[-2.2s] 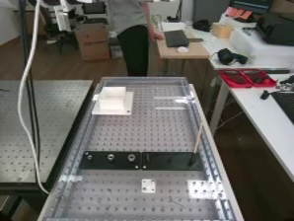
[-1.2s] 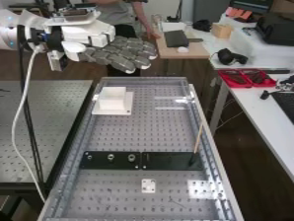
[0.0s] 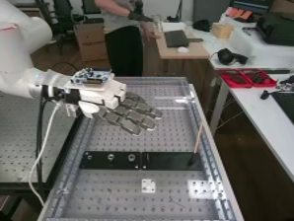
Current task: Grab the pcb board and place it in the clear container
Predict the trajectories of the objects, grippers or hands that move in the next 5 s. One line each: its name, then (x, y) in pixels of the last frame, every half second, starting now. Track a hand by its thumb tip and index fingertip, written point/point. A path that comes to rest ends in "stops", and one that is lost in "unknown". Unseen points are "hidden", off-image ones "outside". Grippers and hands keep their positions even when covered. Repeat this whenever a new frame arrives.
five-fingered robot hand: (120, 113)/(144, 102) (129, 122)/(146, 115) (135, 129)/(149, 122) (140, 136)/(153, 128) (145, 142)/(156, 134) (145, 145)/(155, 140) (146, 153)/(153, 149) (146, 156)/(152, 153) (146, 156)/(151, 155) stops
human hand, in black glove on the left: (145, 22)/(153, 21) (147, 27)/(155, 26) (149, 30)/(156, 29) (150, 31)/(158, 30) (152, 32)/(159, 31) (153, 34)/(160, 33) (153, 35)/(160, 34) stops

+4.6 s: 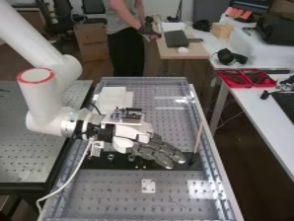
small red pcb board: hidden hidden hidden hidden hidden (147, 107) (149, 63) (151, 54) hidden hidden hidden
five-fingered robot hand: (146, 157)/(150, 156) (146, 157)/(150, 156) (146, 157)/(150, 156) (146, 158)/(150, 156) (144, 155)/(149, 153) (145, 118)/(150, 114) (146, 65)/(151, 61) (149, 56)/(153, 52) (153, 65)/(157, 62) (159, 79)/(164, 77) (161, 83)/(170, 82)
human hand, in black glove on the left: (153, 36)/(161, 36) (154, 36)/(161, 36) (154, 36)/(161, 36) (154, 36)/(162, 36) (154, 28)/(161, 28) (154, 12)/(161, 10) outside (155, 6)/(162, 3) (157, 15)/(164, 12) (159, 20)/(166, 18) (158, 18)/(165, 16)

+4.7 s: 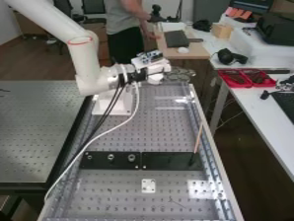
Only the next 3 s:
five-fingered robot hand: (162, 84)/(167, 83) (161, 82)/(172, 82) (161, 79)/(177, 80) (137, 65)/(168, 60) (97, 43)/(149, 27) (88, 38)/(144, 20) (90, 36)/(144, 18)
human hand, in black glove on the left: (159, 23)/(166, 21) (156, 15)/(164, 13) (153, 8)/(161, 5) outside outside outside outside
human hand, bare on the right: (148, 40)/(160, 37) (150, 40)/(162, 37) (153, 40)/(163, 37) (158, 40)/(168, 37) (165, 41)/(176, 38) (166, 41)/(177, 38) (156, 41)/(165, 38)

